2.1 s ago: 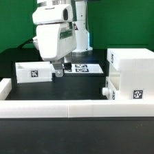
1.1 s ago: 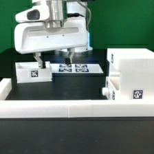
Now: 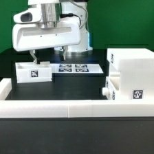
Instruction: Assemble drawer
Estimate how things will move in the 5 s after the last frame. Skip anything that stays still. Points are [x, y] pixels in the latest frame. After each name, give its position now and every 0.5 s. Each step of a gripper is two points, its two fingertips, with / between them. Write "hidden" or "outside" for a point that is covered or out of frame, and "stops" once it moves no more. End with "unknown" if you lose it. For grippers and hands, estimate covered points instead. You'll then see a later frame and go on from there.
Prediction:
white drawer with knob: [34, 72] [34, 72] [34, 72] [34, 72] [37, 72] [50, 71] [57, 71] [62, 71] [67, 71] [74, 72] [81, 73]
gripper: [39, 63]/[59, 61] [43, 68]/[63, 65] [38, 74]/[57, 71] [42, 73]/[53, 72] [49, 73]/[50, 73] [64, 71]/[65, 71] [69, 70]/[70, 69] [67, 70]/[68, 70] [66, 68]/[66, 68] [65, 67]/[65, 66] [71, 70]/[71, 70]

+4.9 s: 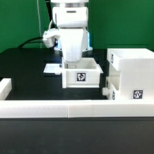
white drawer with knob: [81, 73] [84, 74] [87, 74] [90, 74] [95, 74] [96, 76] [99, 76] [99, 76] [98, 76] [100, 77] [103, 77]
gripper: [71, 70]/[71, 70] [71, 71]/[71, 71] [77, 72]/[77, 72] [79, 72]/[79, 71] [84, 72]/[83, 72] [84, 74]/[84, 73] [88, 73]/[87, 73] [86, 74]/[86, 73] [87, 74]/[87, 73] [86, 74]/[86, 74] [91, 75]/[91, 74]

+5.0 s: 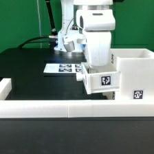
white drawer with knob: [103, 77] [103, 76] [102, 76] [102, 76] [102, 76] [102, 76] [102, 76] [102, 76] [102, 76] [108, 75] [120, 75]
white drawer cabinet: [132, 76] [130, 76] [129, 76] [129, 76] [129, 76] [129, 76] [129, 76] [129, 76] [129, 76] [131, 76] [132, 76]
gripper: [91, 75]/[91, 74] [94, 73]/[94, 73] [91, 74]/[91, 73] [92, 73]/[90, 66] [74, 53]/[75, 48] [61, 55]/[62, 48] [51, 67]/[53, 59] [71, 82]/[71, 72] [77, 84]/[76, 73] [83, 85]/[81, 74] [99, 86]/[95, 75]

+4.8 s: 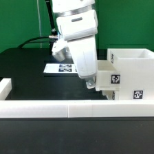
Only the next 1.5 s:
white drawer with knob: [113, 75] [130, 76] stops
gripper: [91, 85]/[88, 75] [107, 86]/[102, 74] [110, 84]/[105, 72] [77, 74]/[78, 65]

